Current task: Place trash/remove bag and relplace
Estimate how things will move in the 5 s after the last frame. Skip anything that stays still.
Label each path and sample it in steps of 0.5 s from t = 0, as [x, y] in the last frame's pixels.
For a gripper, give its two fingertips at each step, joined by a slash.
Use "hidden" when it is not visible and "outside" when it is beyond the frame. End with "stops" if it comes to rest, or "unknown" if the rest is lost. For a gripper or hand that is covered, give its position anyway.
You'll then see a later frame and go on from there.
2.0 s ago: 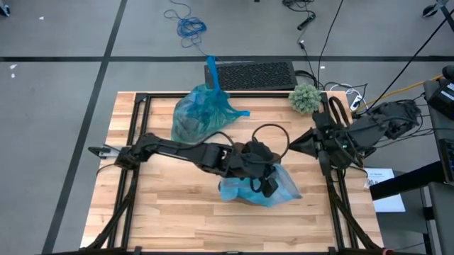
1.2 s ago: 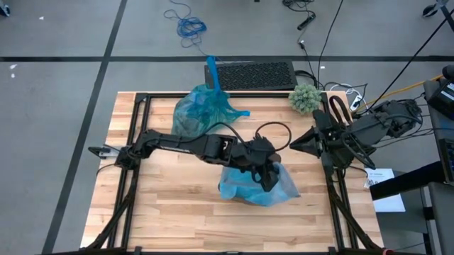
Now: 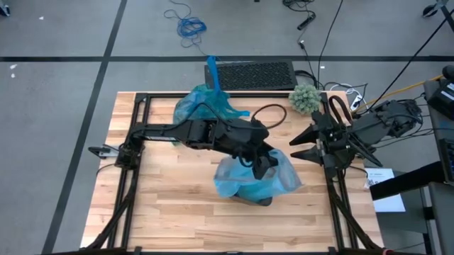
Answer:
empty blue trash bag: [256, 177] [261, 174] [260, 176] [259, 178] [258, 181] [263, 180] [264, 180] [262, 181] [252, 171] [247, 167] [246, 168]
robot's left gripper: [277, 152]/[282, 162] [286, 145]/[290, 155] [285, 155]/[287, 166] [284, 160]/[286, 170] [277, 179]/[274, 189] [276, 177]/[274, 185] [277, 168]/[270, 177] [261, 169]/[261, 169] [243, 150]/[243, 150] [232, 149]/[232, 149] [233, 151]/[233, 151]
robot's right gripper: [291, 155]/[290, 145] [292, 160]/[290, 147] [292, 161]/[290, 147] [282, 157]/[282, 156] [285, 146]/[285, 146] [287, 147]/[287, 147] [287, 148]/[287, 148] [288, 147]/[288, 147] [286, 146]/[286, 146] [285, 144]/[285, 144] [291, 149]/[291, 147]

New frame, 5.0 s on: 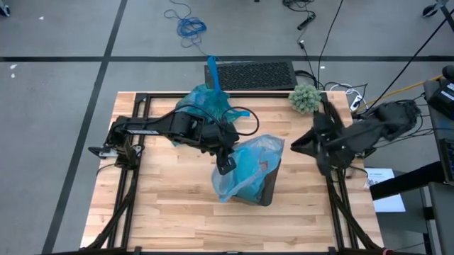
empty blue trash bag: [246, 168] [248, 170] [252, 167] [252, 167] [249, 175] [248, 179] stops
robot's left gripper: [233, 151]/[233, 151] [238, 151]/[238, 151] [242, 143]/[242, 143] [244, 135]/[244, 135] [235, 142]/[235, 142] [234, 152]/[234, 152] [230, 155]/[230, 155] [234, 154]/[234, 155] [234, 155]/[234, 155] [235, 153]/[235, 153] [235, 149]/[235, 149]
robot's right gripper: [291, 149]/[291, 147] [275, 157]/[274, 144] [284, 173]/[284, 173] [287, 192]/[287, 192] [287, 207]/[287, 207] [285, 209]/[285, 209] [282, 209]/[282, 209] [286, 209]/[285, 205] [292, 205]/[290, 193] [268, 185]/[268, 183] [262, 215]/[262, 215]

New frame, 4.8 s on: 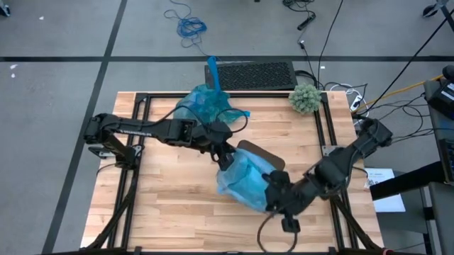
empty blue trash bag: [248, 179] [248, 181] [247, 181] [249, 181] [252, 181] [252, 177] [252, 175] [253, 173] stops
robot's left gripper: [235, 150]/[235, 150] [236, 149]/[236, 149] [235, 150]/[235, 150] [235, 150]/[235, 150] [237, 150]/[237, 150] [237, 152]/[237, 152] [238, 152]/[238, 152] [229, 152]/[229, 152] [228, 147]/[228, 147] [229, 140]/[229, 140] [228, 146]/[228, 146]
robot's right gripper: [267, 208]/[267, 208] [254, 216]/[254, 216] [255, 218]/[255, 215] [275, 187]/[279, 180] [274, 180]/[278, 175] [282, 166]/[282, 166] [278, 157]/[278, 157] [278, 153]/[278, 153] [278, 148]/[278, 148] [278, 141]/[278, 141] [279, 150]/[279, 150]

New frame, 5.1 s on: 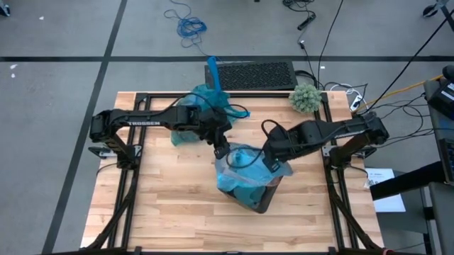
empty blue trash bag: [250, 171] [251, 176] [251, 181] stops
dark brown trash bin: [252, 179] [251, 184] [250, 189] [250, 193] stops
robot's left gripper: [228, 146]/[228, 146] [227, 149]/[227, 149] [229, 156]/[229, 156] [227, 157]/[227, 157] [225, 161]/[225, 161] [227, 154]/[231, 160] [228, 150]/[231, 156] [231, 152]/[233, 157] [227, 153]/[229, 156] [228, 150]/[228, 150] [229, 156]/[229, 156]
robot's right gripper: [279, 153]/[279, 153] [284, 168]/[284, 167] [290, 178]/[290, 178] [291, 182]/[291, 182] [290, 183]/[290, 183] [289, 184]/[289, 184] [289, 184]/[289, 184] [289, 185]/[289, 185] [288, 186]/[288, 186] stops

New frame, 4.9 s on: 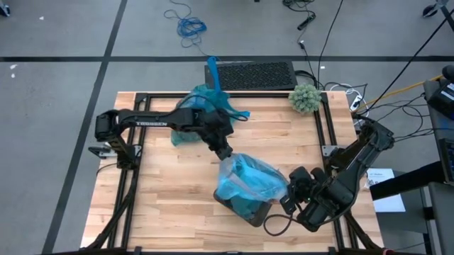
empty blue trash bag: [250, 183] [253, 183] [253, 183] [253, 184] [252, 185] [252, 186] [253, 188] [253, 189] [254, 190] [254, 191] [251, 194]
robot's left gripper: [229, 156]/[229, 156] [229, 158]/[229, 158] [229, 161]/[229, 161] [228, 160]/[231, 166] [234, 153]/[237, 158] [230, 150]/[233, 155] [233, 148]/[234, 152] [243, 162]/[235, 169] [243, 168]/[238, 176] [247, 175]/[241, 182] [227, 194]/[227, 195]
robot's right gripper: [289, 186]/[289, 186] [289, 192]/[289, 192] [282, 197]/[282, 197] [278, 204]/[283, 197] [276, 210]/[282, 200] [275, 214]/[281, 203] [276, 221]/[280, 210] stops

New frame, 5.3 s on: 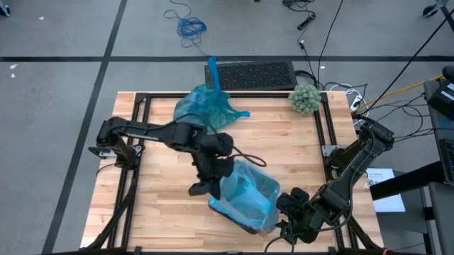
empty blue trash bag: [248, 197] [243, 198] [238, 202] [232, 208] [229, 211] [228, 211] [230, 209] [233, 204] [236, 200] [240, 196] [250, 180]
dark brown trash bin: [245, 198] [242, 202] [238, 207] [232, 213] [229, 216] [229, 216] [230, 214] [232, 210] [234, 207] [238, 200] [248, 186]
robot's left gripper: [218, 199]/[218, 199] [212, 206]/[212, 206] [203, 211]/[203, 211] [197, 227]/[197, 227] [196, 240]/[196, 240] [200, 243]/[200, 243] [204, 237]/[204, 237] [211, 219]/[211, 219] [216, 207]/[216, 207] [216, 205]/[216, 205] [219, 195]/[219, 195]
robot's right gripper: [276, 225]/[280, 213] [277, 225]/[280, 213] [276, 226]/[280, 214] [270, 239]/[271, 226] [265, 249]/[264, 236] [257, 237]/[255, 223] [254, 247]/[252, 237] [251, 236]/[250, 231] [250, 246]/[248, 240] [243, 241]/[241, 234] [242, 215]/[242, 214]

